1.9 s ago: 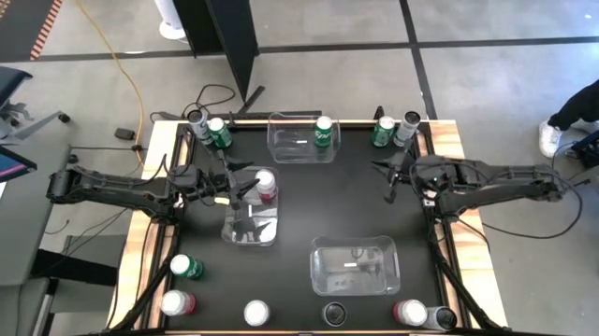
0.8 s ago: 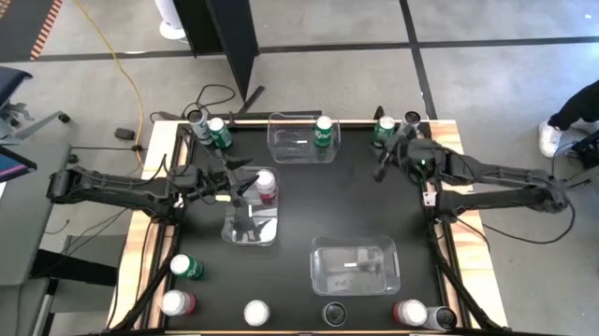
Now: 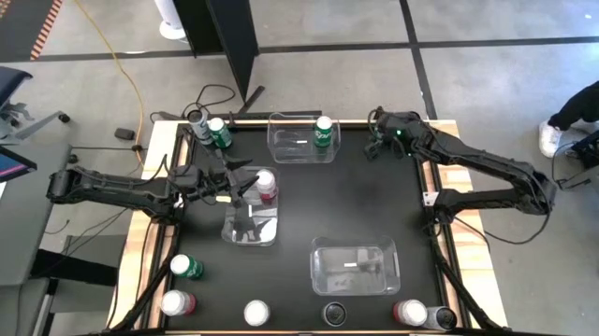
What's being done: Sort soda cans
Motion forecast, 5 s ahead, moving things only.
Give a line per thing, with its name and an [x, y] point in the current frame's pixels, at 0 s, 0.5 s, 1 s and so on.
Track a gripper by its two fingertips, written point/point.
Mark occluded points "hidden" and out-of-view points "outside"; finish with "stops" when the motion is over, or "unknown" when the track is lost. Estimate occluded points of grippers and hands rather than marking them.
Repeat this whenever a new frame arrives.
right gripper: [371, 138]/[376, 131] [365, 146]/[369, 138] [364, 148]/[368, 140] [376, 139]/[383, 131] [380, 139]/[388, 131] [382, 138]/[389, 130] [382, 134]/[392, 127] [372, 136]/[390, 129] stops

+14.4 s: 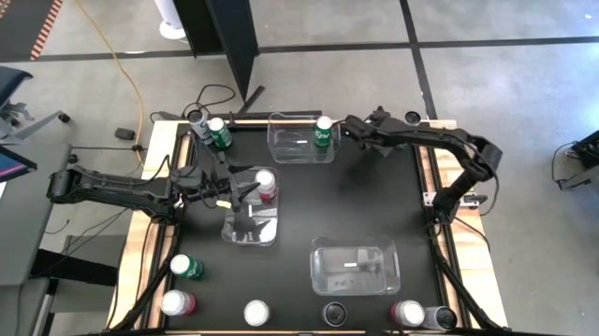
green soda can: hidden hidden [323, 117] [312, 110] [308, 114] [304, 117] [301, 121] [306, 121] stops
left gripper: [254, 166]/[260, 183] [254, 166]/[260, 183] [254, 166]/[260, 183] [254, 163]/[260, 179] [255, 153]/[262, 169] [257, 143]/[263, 158] [262, 124]/[270, 137] [289, 112]/[286, 117] [298, 113]/[293, 119] [298, 114]/[294, 123] [299, 115]/[295, 125]
right gripper: [371, 140]/[384, 128] [356, 141]/[365, 126] [318, 125]/[329, 111] [308, 119]/[319, 105] [305, 122]/[315, 108] [301, 125]/[311, 111] [299, 129]/[308, 115] [303, 129]/[312, 115] stops

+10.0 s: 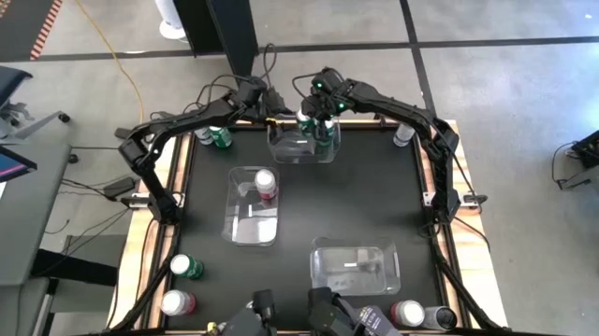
green soda can: [304, 122] [302, 120] [299, 118] [295, 117] [291, 120] [287, 126] [285, 131] [285, 134] stops
left gripper: [297, 114]/[294, 124] [295, 115]/[294, 128] [292, 116]/[292, 130] [285, 111]/[285, 124] [278, 104]/[277, 116] [271, 95]/[268, 108] [265, 88]/[261, 101] stops
right gripper: [301, 129]/[311, 115] [299, 127]/[309, 113] [297, 125]/[306, 111] [291, 124]/[301, 110] [287, 127]/[296, 113] [284, 133]/[292, 119] [281, 139]/[288, 125] [281, 141]/[288, 127] [280, 143]/[288, 128] stops

